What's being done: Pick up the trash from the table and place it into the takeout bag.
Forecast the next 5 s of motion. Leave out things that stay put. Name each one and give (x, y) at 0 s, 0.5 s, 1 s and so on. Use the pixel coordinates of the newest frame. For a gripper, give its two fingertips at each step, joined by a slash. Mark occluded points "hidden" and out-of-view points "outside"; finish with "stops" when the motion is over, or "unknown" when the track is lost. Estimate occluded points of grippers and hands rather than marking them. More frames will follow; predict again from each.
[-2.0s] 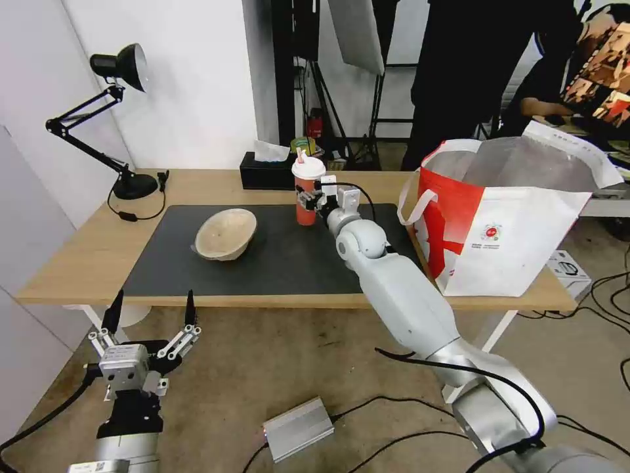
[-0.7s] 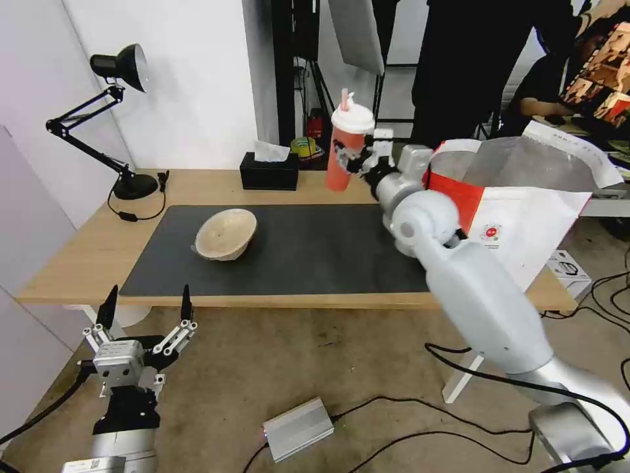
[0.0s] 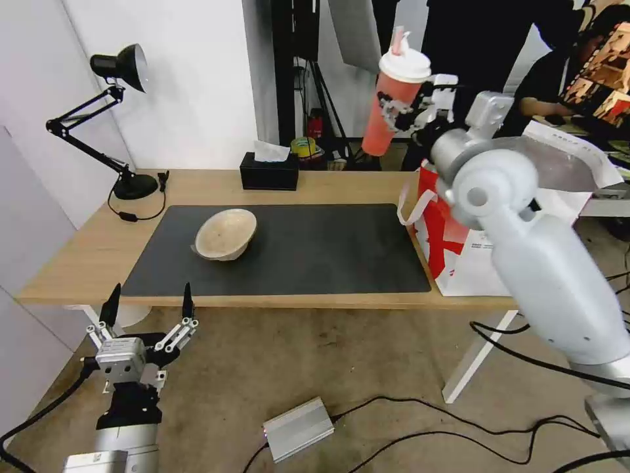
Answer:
red drink cup with white lid: (396, 100) (448, 76) (490, 77) (513, 103) (512, 128) (505, 144) (497, 152) (489, 162) (483, 174) hidden hidden
robot's right gripper: (407, 94)/(385, 92) (449, 73)/(425, 70) (503, 75)/(477, 72) (524, 102)/(499, 100) (525, 127)/(501, 126) (518, 134)/(496, 133) (506, 148)/(484, 148) (499, 155)/(478, 157) (505, 152)/(472, 157) (505, 147)/(462, 155) (500, 145)/(458, 152)

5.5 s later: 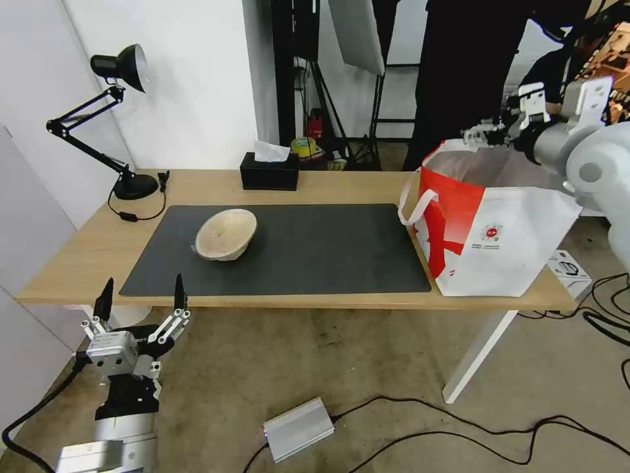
robot's left gripper: (110, 284)/(180, 278) (109, 284)/(180, 278) (106, 284)/(177, 278) (107, 284)/(179, 279) (110, 286)/(182, 281) (117, 288)/(187, 284) (119, 293)/(190, 290) (133, 294)/(200, 293) (149, 262)/(208, 265) (153, 250)/(205, 250) (155, 256)/(199, 247)
robot's right gripper: (506, 120)/(458, 128) (476, 99)/(425, 112) (432, 133)/(385, 141) (414, 198)/(367, 211) (413, 249)/(365, 261) (457, 269)/(401, 278) (470, 269)/(411, 277) (478, 270)/(417, 276) (482, 275)/(421, 280) (470, 278)/(412, 286) (465, 280)/(407, 288)

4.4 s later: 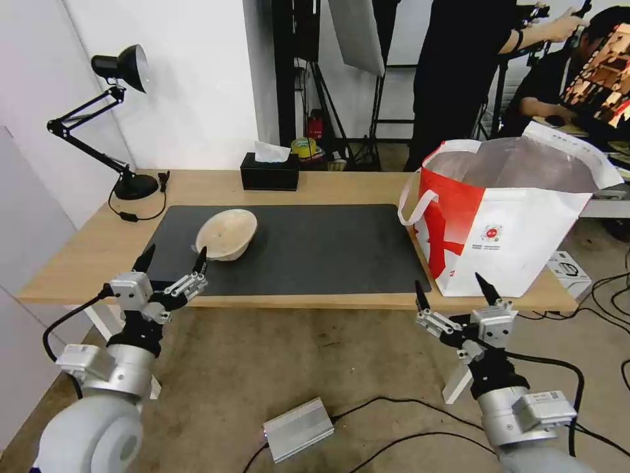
robot's left gripper: (152, 249)/(205, 249) (156, 254)/(201, 246) (150, 247)/(192, 238) (159, 246)/(197, 236) (173, 247)/(209, 236) (179, 251)/(213, 239) (188, 252)/(221, 240) (194, 251)/(227, 239) (202, 249)/(223, 242) (211, 248)/(215, 247) (208, 250)/(208, 250)
robot's right gripper: (475, 277)/(416, 284) (465, 280)/(407, 288) (458, 286)/(402, 293) (458, 289)/(403, 295) (455, 291)/(401, 297) stops

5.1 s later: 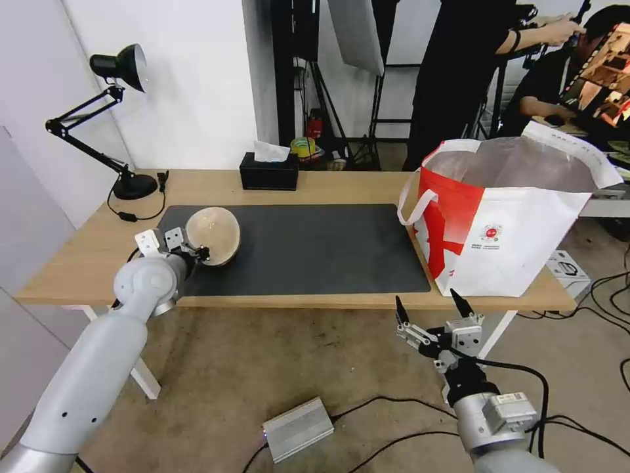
beige disposable bowl: (213, 236) (223, 225) (241, 184) (293, 143) (346, 131) (388, 125) (419, 118) (434, 115) (451, 117) (470, 143) (464, 145)
robot's left gripper: (207, 250)/(207, 250) (210, 235)/(210, 235) (227, 192)/(227, 192) (279, 155)/(279, 155) (330, 143)/(331, 143) (372, 137)/(372, 137) (401, 123)/(401, 123) (419, 118)/(419, 118) (428, 128)/(429, 128) (443, 152)/(443, 152) (438, 153)/(438, 153)
robot's right gripper: (453, 292)/(398, 299) (452, 292)/(397, 299) (452, 289)/(397, 296) (453, 289)/(397, 296) (453, 289)/(398, 295) (453, 287)/(398, 292) (447, 285)/(393, 291) (446, 284)/(392, 290) stops

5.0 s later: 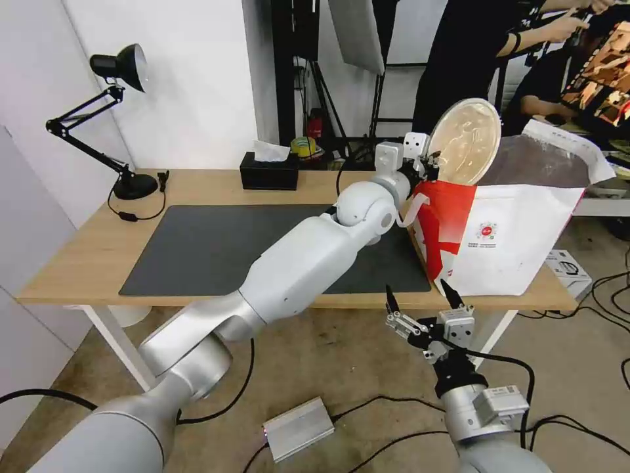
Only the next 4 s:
robot's left gripper: (438, 153)/(438, 153) (426, 149)/(445, 150) (418, 139)/(464, 137) (385, 103)/(436, 97) (322, 100)/(370, 97) (211, 146)/(258, 149) (126, 191)/(186, 194) (82, 258)/(155, 256) (148, 295)/(210, 294)
robot's right gripper: (443, 282)/(389, 288) (447, 280)/(392, 284) (450, 279)/(394, 284) (449, 279)/(393, 284) (442, 279)/(387, 285) (434, 282)/(380, 289) (437, 282)/(380, 290) (432, 281)/(374, 290) (435, 279)/(379, 287)

